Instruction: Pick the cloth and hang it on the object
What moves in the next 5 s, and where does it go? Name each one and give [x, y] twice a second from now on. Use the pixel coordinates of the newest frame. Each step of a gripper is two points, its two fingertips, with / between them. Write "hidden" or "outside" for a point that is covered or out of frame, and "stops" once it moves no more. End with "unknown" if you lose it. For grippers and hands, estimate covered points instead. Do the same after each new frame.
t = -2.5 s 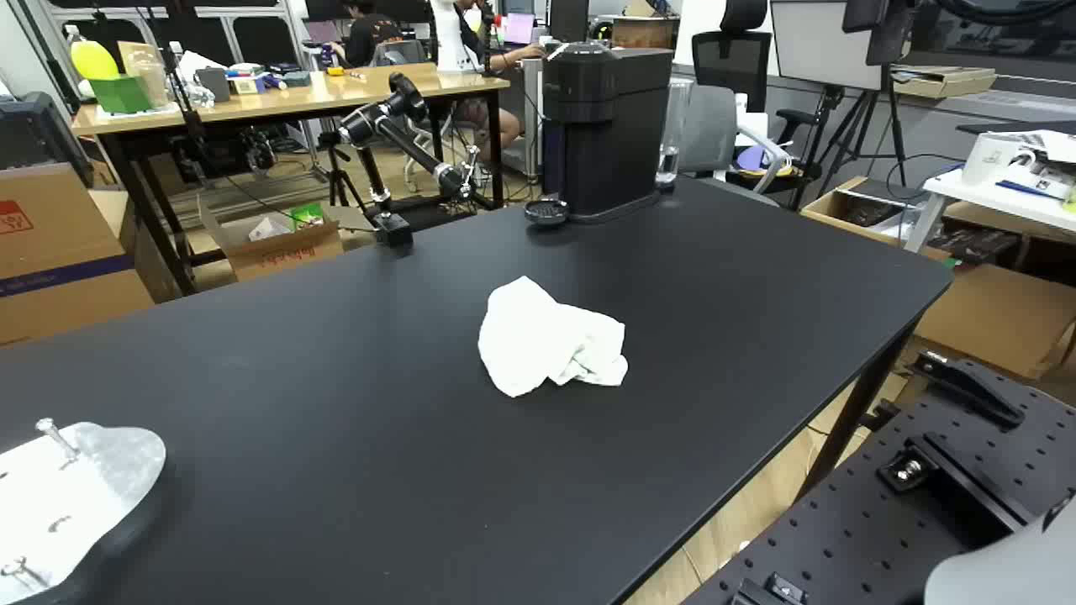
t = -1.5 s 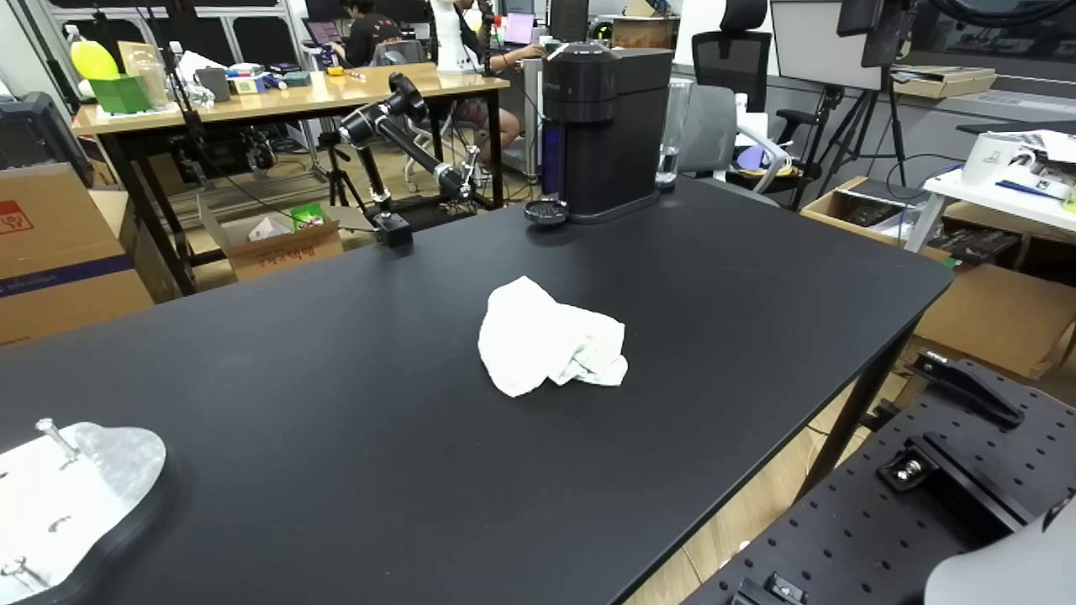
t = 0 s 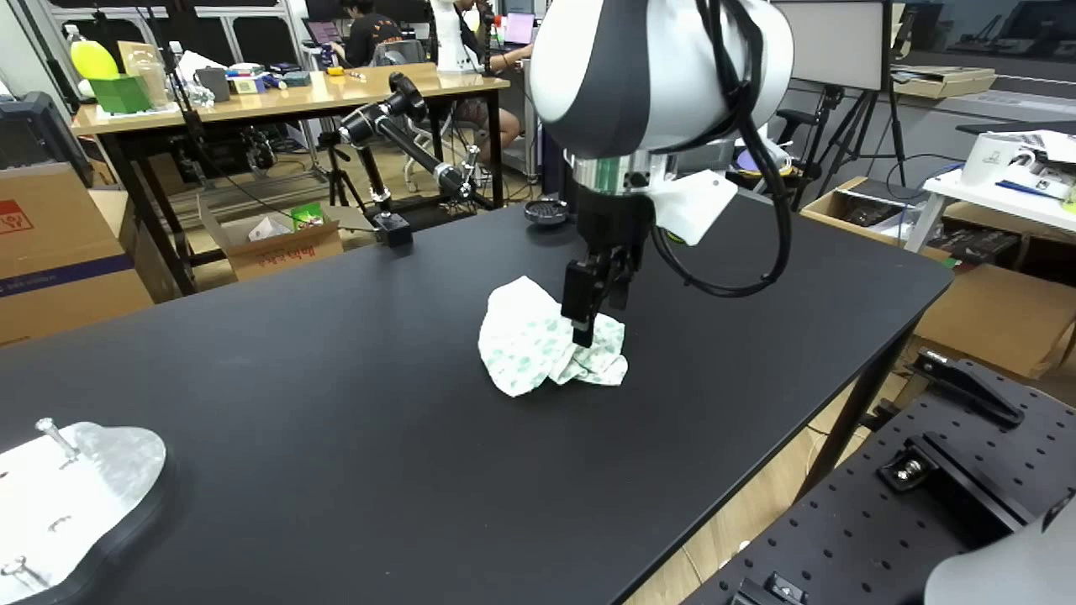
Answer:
white patterned cloth: [545, 339] [542, 337] [540, 334] [551, 299] [553, 259] [500, 185] [447, 121] [438, 134] [445, 148] [457, 170] [472, 228]
gripper: [615, 306]/[585, 340] [594, 338]/[572, 374] [579, 346]/[572, 362] [578, 349]/[576, 351] [565, 227]/[563, 229] [509, 117]/[506, 118] [447, 97]/[444, 98] [440, 122]/[437, 122] [445, 138]/[442, 139] [463, 150]/[450, 153] [481, 138]/[439, 144]

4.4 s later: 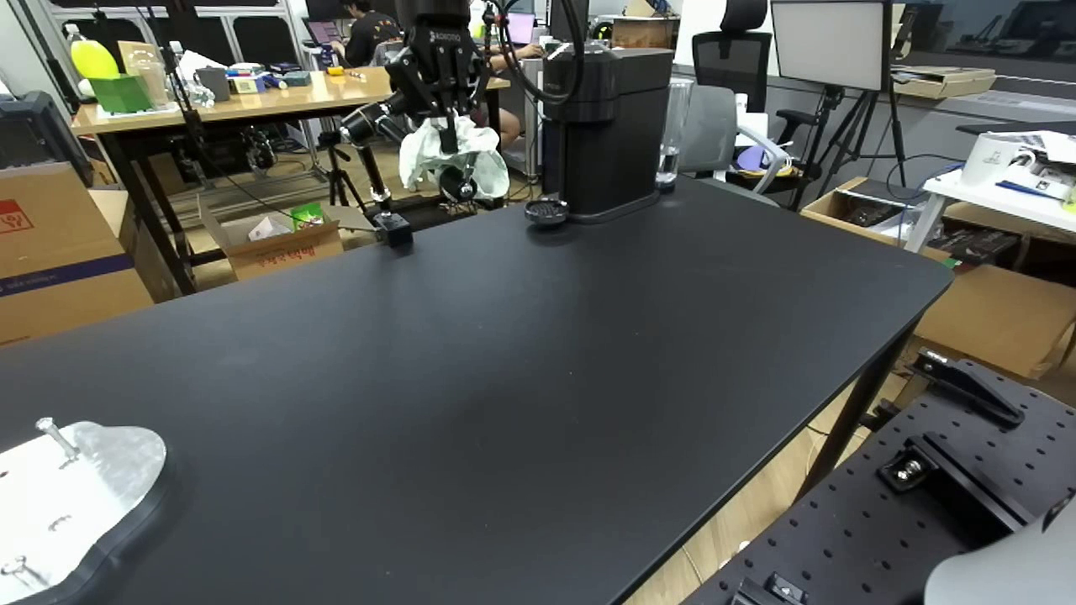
white patterned cloth: [454, 158] [468, 218] [489, 268] [498, 287] stops
gripper: [460, 150]/[453, 151] [479, 142]/[442, 147] [478, 137]/[449, 141] [474, 79]/[474, 79] [555, 63]/[533, 71] [580, 78]/[545, 95] [580, 77]/[544, 94] [561, 107]/[533, 133] [529, 188]/[522, 212] [546, 218]/[551, 240] [529, 215]/[527, 245]

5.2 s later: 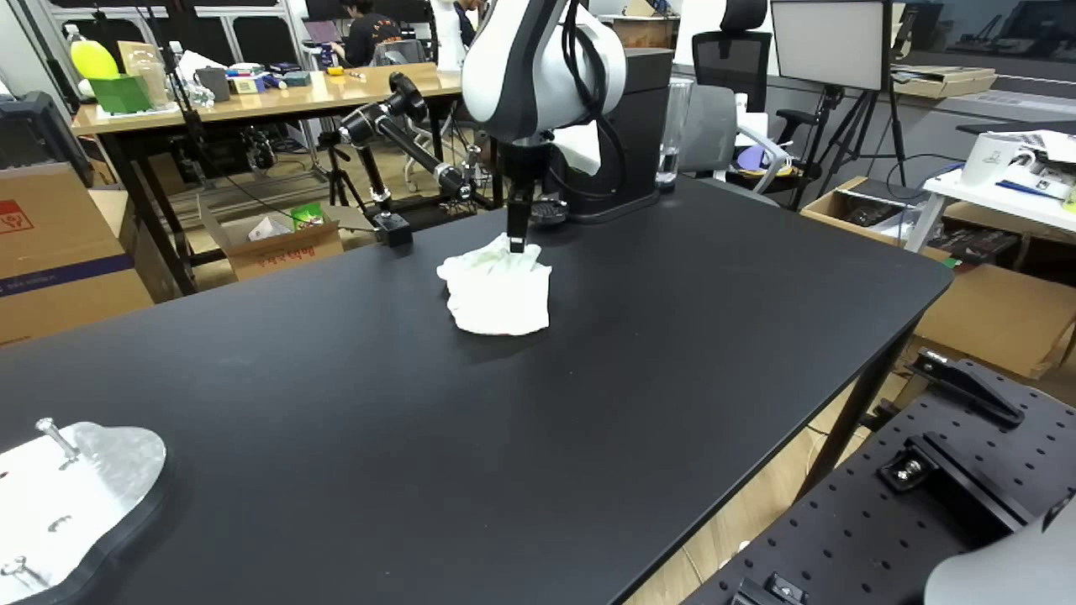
white patterned cloth: [498, 287] [498, 287] [498, 287] [498, 278] [478, 238] [458, 198] [445, 179] [449, 219] stops
gripper: [523, 217]/[519, 249] [520, 237]/[516, 255] [519, 249]/[519, 250] [522, 233]/[522, 234] [492, 148]/[492, 149] [445, 50]/[444, 51] [399, 38]/[398, 39] [384, 127]/[383, 128] [397, 200]/[396, 200] [394, 235]/[393, 236] [404, 241]/[398, 248]

